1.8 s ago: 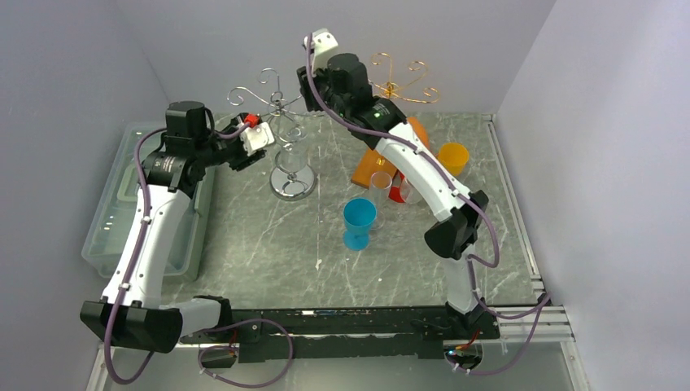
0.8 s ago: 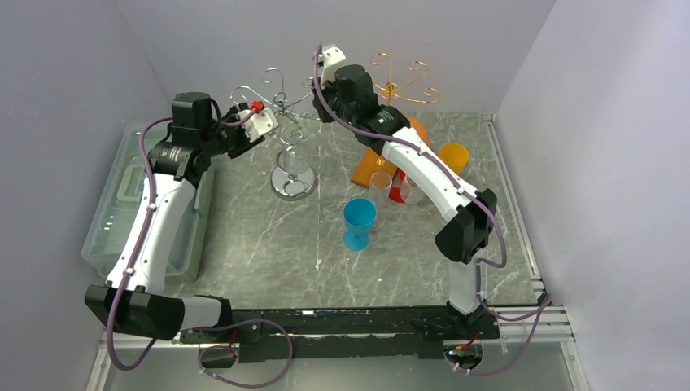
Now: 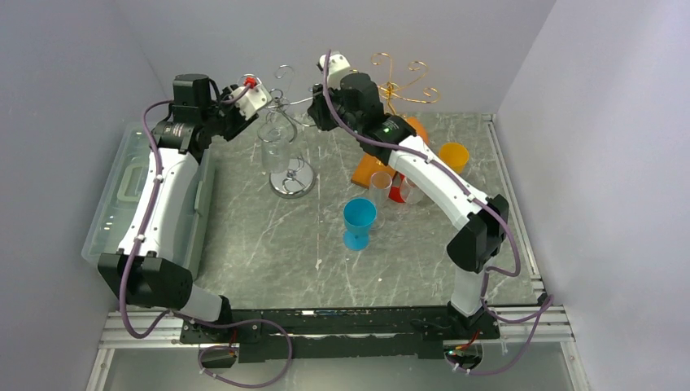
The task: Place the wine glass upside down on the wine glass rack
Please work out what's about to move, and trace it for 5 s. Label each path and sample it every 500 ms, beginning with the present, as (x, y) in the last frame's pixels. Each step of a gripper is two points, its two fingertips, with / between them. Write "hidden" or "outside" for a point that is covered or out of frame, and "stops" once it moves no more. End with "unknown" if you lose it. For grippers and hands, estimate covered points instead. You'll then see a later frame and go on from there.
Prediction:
silver wire glass rack: (285, 133) (278, 137) (278, 137) (271, 142) stops
clear wine glass: (275, 148) (247, 154) (249, 154) (220, 157) (220, 155) (222, 153) (224, 152) stops
robot's left gripper: (236, 110)/(245, 121) (228, 103)/(240, 117) (214, 94)/(231, 117) (174, 60)/(203, 85) (195, 76)/(223, 102) (216, 87)/(246, 114) (212, 99)/(244, 124) (214, 108)/(246, 132) stops
robot's right gripper: (309, 112)/(313, 110) (302, 127)/(306, 125) (308, 108)/(314, 105) (314, 88)/(322, 85) (309, 99)/(320, 94) (324, 127)/(340, 120) (365, 164)/(384, 158) (368, 195)/(384, 190) (362, 209)/(376, 204) (364, 184)/(380, 177) (352, 188)/(366, 181)

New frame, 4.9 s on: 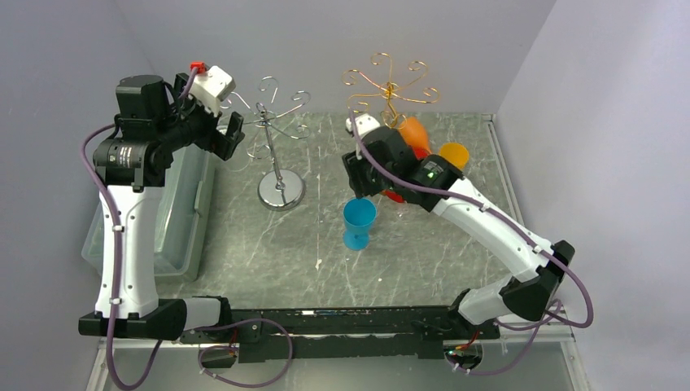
blue wine glass: (359, 223) (359, 223) (361, 223) (359, 223) (354, 221) (341, 190) (322, 161) (301, 151) (288, 155) (278, 162) (277, 170)
clear champagne flute: hidden (327, 171) (328, 170) (326, 171) (324, 174) (323, 183) (324, 191) stops
robot's left gripper: (212, 110)/(244, 135) (211, 112)/(243, 137) (210, 112)/(242, 137) (210, 112)/(242, 137) (211, 113)/(243, 139) (223, 121)/(251, 148) (244, 130)/(266, 160) (255, 141)/(265, 156) (252, 136)/(252, 136) (249, 126)/(249, 126) (252, 126)/(252, 126)
robot's right gripper: (352, 184)/(367, 176) (361, 211)/(374, 205) (367, 217)/(378, 211) (369, 204)/(382, 198) (369, 221)/(373, 219) (363, 172)/(363, 172) (333, 145)/(333, 145) (321, 141)/(321, 140) (325, 183)/(345, 158) (314, 171)/(334, 141) (286, 196)/(298, 166)

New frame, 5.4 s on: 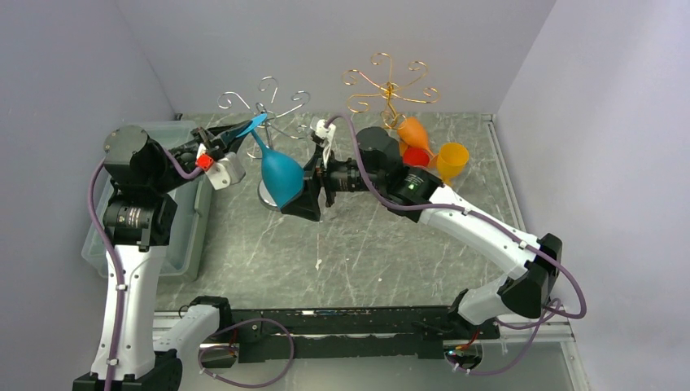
blue wine glass: (277, 167) (277, 169) (277, 173) (276, 172) (311, 153) (324, 149) (319, 149) (312, 153) (306, 157) (306, 160) (311, 160)
robot's left gripper: (252, 125)/(252, 125) (252, 124)/(252, 124) (254, 129)/(254, 130) (250, 117)/(260, 139) (240, 110)/(261, 150) (244, 131)/(257, 157) (244, 136)/(256, 162) (242, 137)/(255, 162) stops
robot's right gripper: (282, 208)/(292, 181) (284, 203)/(291, 184) (277, 201)/(288, 173) (279, 198)/(288, 176) (315, 172)/(331, 154) (319, 173)/(336, 156) (313, 172)/(329, 157) (303, 173)/(317, 156) (299, 182)/(312, 164) (303, 186)/(317, 167) (307, 185)/(321, 167)

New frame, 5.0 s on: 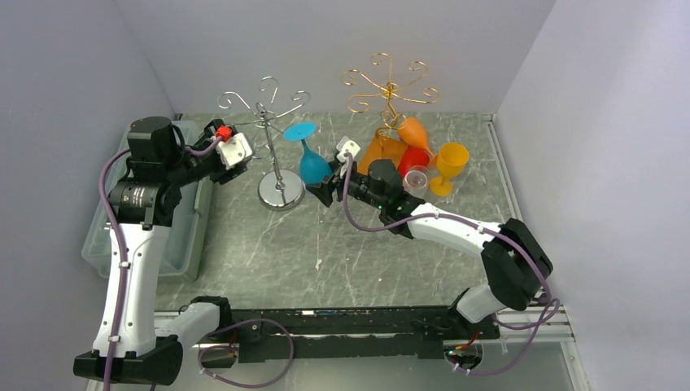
robot's left gripper: (239, 135)/(251, 158) (239, 135)/(251, 158) (237, 133)/(252, 160) (243, 138)/(256, 161) (244, 133)/(261, 164) (246, 139)/(260, 164) (260, 156)/(265, 175) (266, 152)/(268, 166) (270, 154)/(271, 159) (269, 153)/(269, 153) (258, 139)/(258, 139)
robot's right gripper: (307, 185)/(321, 166) (305, 185)/(326, 164) (313, 186)/(336, 166) (328, 180)/(350, 162) (345, 200)/(370, 187) (331, 153)/(357, 142) (296, 95)/(322, 84) (290, 99)/(312, 89) (290, 89)/(310, 81) (290, 97)/(303, 93) (296, 102)/(307, 98)

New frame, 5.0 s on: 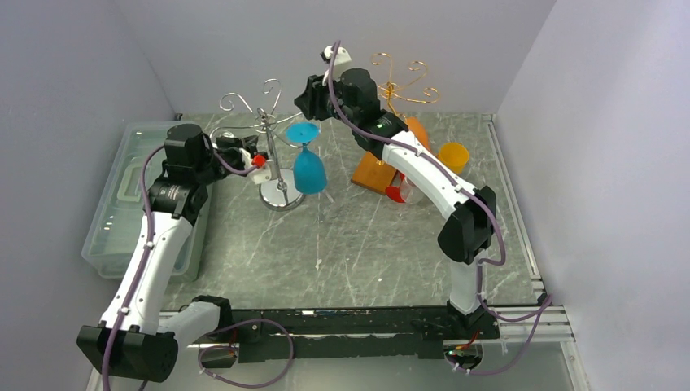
blue wine glass: (307, 161) (304, 161) (302, 159) (294, 158) (281, 161) (266, 165) (258, 167) (256, 165) (264, 179) (271, 190) (264, 178)
clear wine glass: (225, 151) (224, 150) (223, 147) (223, 132) (223, 119) (224, 114) (228, 109) (237, 103) (247, 106) (255, 108) (244, 102)
robot's left gripper: (258, 138)/(258, 138) (255, 138)/(261, 164) (264, 144)/(269, 160) (258, 143)/(261, 148) (242, 134)/(244, 138) (235, 126)/(237, 129) (241, 116)/(244, 122) (243, 103)/(248, 111) (237, 91)/(253, 114) (236, 96)/(255, 122) (241, 108)/(258, 132)
robot's right gripper: (296, 102)/(307, 98) (297, 100)/(306, 98) (297, 99)/(306, 97) (305, 101)/(314, 99) (303, 112)/(311, 110) (301, 121)/(308, 119) (294, 134)/(299, 132) (295, 134)/(305, 132) (310, 146)/(336, 139) (313, 150)/(340, 142) (298, 136)/(324, 129)

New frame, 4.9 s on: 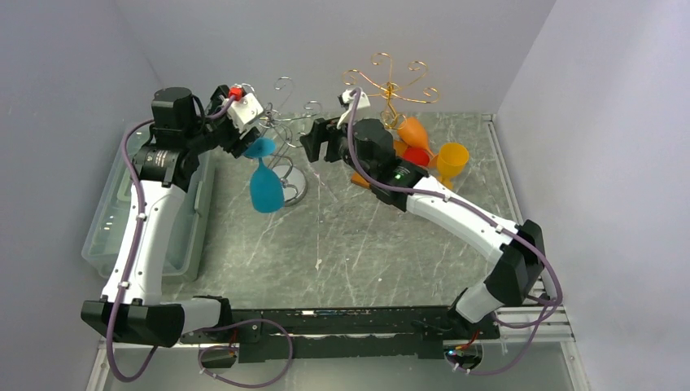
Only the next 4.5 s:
blue wine glass: (264, 179) (262, 174) (256, 171) (259, 162) stops
clear champagne flute: (325, 185) (325, 185) (325, 185) (325, 185) (325, 186) (325, 188) (330, 196) (334, 201) stops
robot's left gripper: (242, 108)/(259, 133) (227, 96)/(248, 121) (217, 87)/(241, 113) (211, 89)/(241, 118) (210, 103)/(240, 134) (214, 105)/(242, 136) (235, 119)/(256, 153) (247, 134)/(262, 170) stops
robot's right gripper: (301, 139)/(327, 132) (297, 134)/(326, 125) (319, 133)/(352, 122) (331, 196)/(358, 184) (319, 197)/(343, 186) (327, 207)/(346, 200) (345, 233)/(362, 224) (351, 233)/(370, 224) (347, 230)/(368, 218) (351, 220)/(378, 216)

